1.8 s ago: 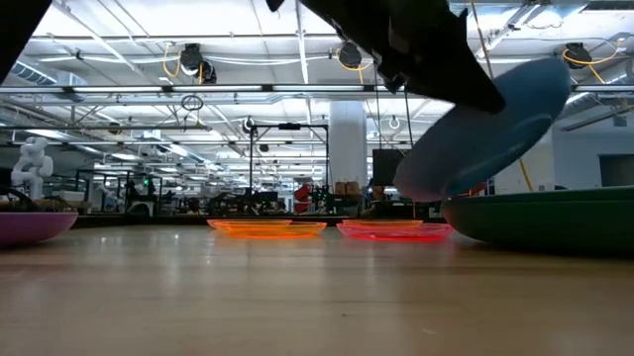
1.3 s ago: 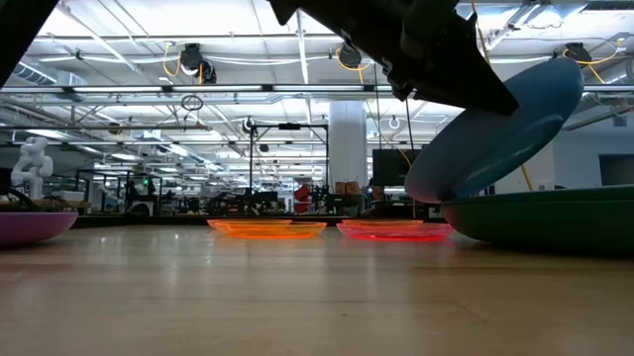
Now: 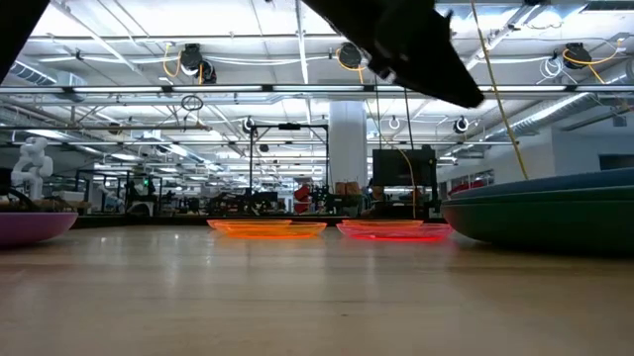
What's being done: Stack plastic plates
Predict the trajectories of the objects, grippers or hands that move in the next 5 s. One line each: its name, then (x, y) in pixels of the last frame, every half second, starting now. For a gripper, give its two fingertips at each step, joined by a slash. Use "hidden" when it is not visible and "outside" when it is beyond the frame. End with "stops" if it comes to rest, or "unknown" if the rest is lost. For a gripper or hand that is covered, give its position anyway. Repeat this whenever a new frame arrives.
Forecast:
purple plastic plate: (12, 228) (12, 228) (12, 228) (12, 228) (12, 228) (12, 228) (12, 228) (16, 229) (27, 230) (37, 231) (42, 231)
robot's left gripper: (471, 103)/(478, 103) (310, 114)/(304, 114) (198, 118)/(188, 118) (89, 180)/(77, 182) (74, 210)/(62, 213) (94, 211)/(84, 212) (131, 181)/(125, 182) (43, 206)/(29, 206) (85, 233)/(75, 235) (172, 166)/(164, 166) (132, 185)/(120, 184)
robot's right gripper: outside outside (485, 12)/(478, 20) (480, 3)/(474, 11) stops

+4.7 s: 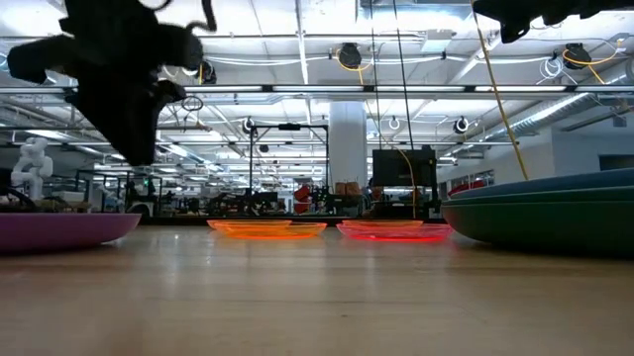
purple plastic plate: (42, 231) (42, 231) (42, 231) (42, 231) (42, 231) (42, 231) (55, 226) (148, 162) (227, 107) (242, 95) (233, 102)
robot's left gripper: (150, 165)/(139, 166) (126, 196)/(115, 195) (131, 195)/(120, 195) (141, 194)/(114, 197) (127, 218)/(96, 223) (123, 229)/(94, 236) (111, 226)/(109, 226) (176, 131)/(176, 131) (213, 75)/(213, 75) (207, 63)/(207, 63) (202, 67)/(203, 68)
robot's right gripper: (480, 1)/(473, 9) (480, 1)/(473, 9) (480, 2)/(473, 9) (480, 2)/(473, 8) (480, 2)/(473, 9) (480, 2)/(473, 9) (480, 2)/(473, 9) (479, 3)/(472, 11) (409, 20)/(408, 28) (342, 27)/(345, 33) (310, 58)/(319, 63)

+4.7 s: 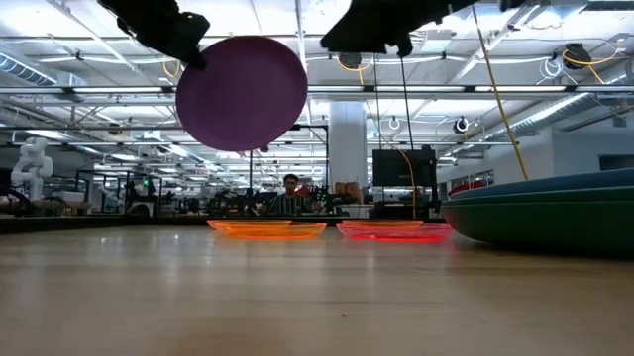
purple plastic plate: (242, 94) (228, 107) (234, 103) (240, 99) (297, 103) (367, 110) (504, 139) (570, 174) (573, 186) stops
robot's left gripper: (205, 65)/(206, 65) (197, 72)/(197, 72) (204, 65)/(205, 65) (208, 64)/(209, 65) (208, 64)/(215, 68) (207, 51)/(214, 55) (208, 51)/(215, 55) (208, 52)/(215, 55) (208, 52)/(215, 55) (211, 55)/(218, 57) (215, 59)/(221, 58)
robot's right gripper: (325, 45)/(331, 49) (298, 67)/(312, 74) (287, 88)/(302, 95) (296, 89)/(297, 90) (304, 89)/(305, 89) (384, 99)/(384, 100) (525, 129)/(525, 130) (549, 150)/(553, 154) (554, 149)/(559, 152) (476, 131)/(479, 136) (418, 80)/(418, 83)

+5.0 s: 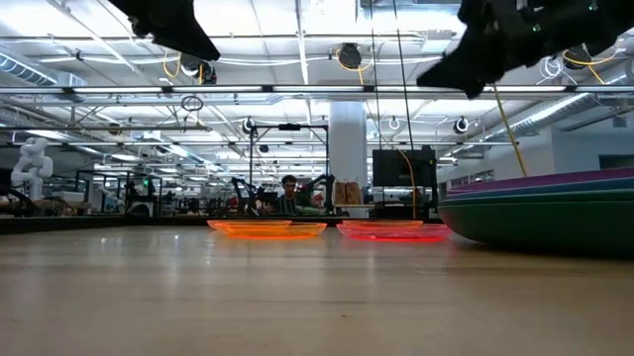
translucent orange plate: (271, 230) (271, 230) (271, 230) (271, 230) (271, 230) (271, 230) (270, 222) (333, 156) (407, 91) (454, 92) (480, 97)
robot's left gripper: (215, 59)/(221, 58) (231, 109)/(237, 110) (259, 192)/(257, 196) (268, 226)/(267, 233) (267, 229)/(267, 237) (265, 236)/(264, 241) (265, 228)/(264, 228) (326, 150)/(326, 150) (403, 54)/(403, 54) (459, 55)/(459, 55) (487, 57)/(487, 57)
robot's right gripper: (418, 80)/(418, 83) (415, 60)/(414, 61) (416, 63)/(415, 64) (418, 71)/(417, 72) (418, 72)/(418, 73) (419, 74)/(418, 75) (420, 70)/(419, 72) (443, 20)/(441, 22) outside outside outside

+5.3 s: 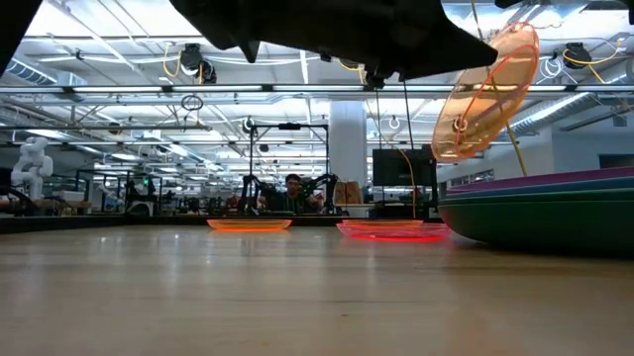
translucent orange plate: (485, 93) (492, 111) (497, 119) (524, 139) (550, 184) stops
robot's left gripper: (492, 54)/(492, 54) (498, 73)/(499, 72) (495, 80)/(497, 79) (490, 84)/(501, 76) (479, 67)/(491, 59) (348, 24)/(348, 22) (259, 47)/(253, 46) (213, 4)/(213, 1) (198, 29)/(198, 26) (189, 51)/(187, 51) (187, 55)/(186, 54)
robot's right gripper: outside outside outside outside outside outside/(462, 1) (437, 34)/(437, 38) (399, 60)/(400, 63) (375, 95)/(378, 96) (385, 142)/(388, 143) (414, 191)/(418, 191)

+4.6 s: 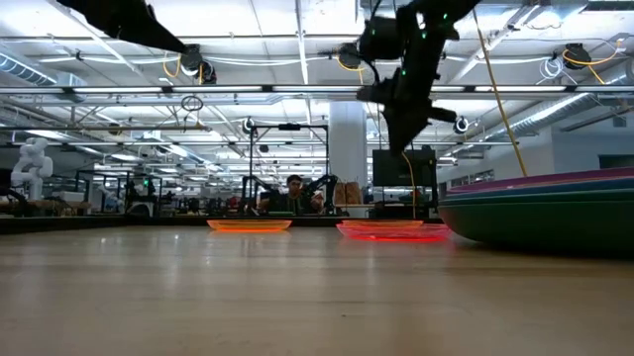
translucent orange plate: (382, 225) (382, 225) (382, 225) (379, 225) (370, 225) (361, 225) (356, 225) (351, 198) (368, 131) (469, 90) (504, 107)
robot's right gripper: (393, 154)/(396, 155) (416, 199)/(423, 199) (419, 218)/(435, 218) (415, 229)/(430, 229) (402, 228)/(415, 229) (395, 227)/(399, 227) (388, 224)/(389, 224) (383, 197)/(383, 197) (384, 132)/(384, 132) (470, 100)/(470, 100) (501, 107)/(501, 107)

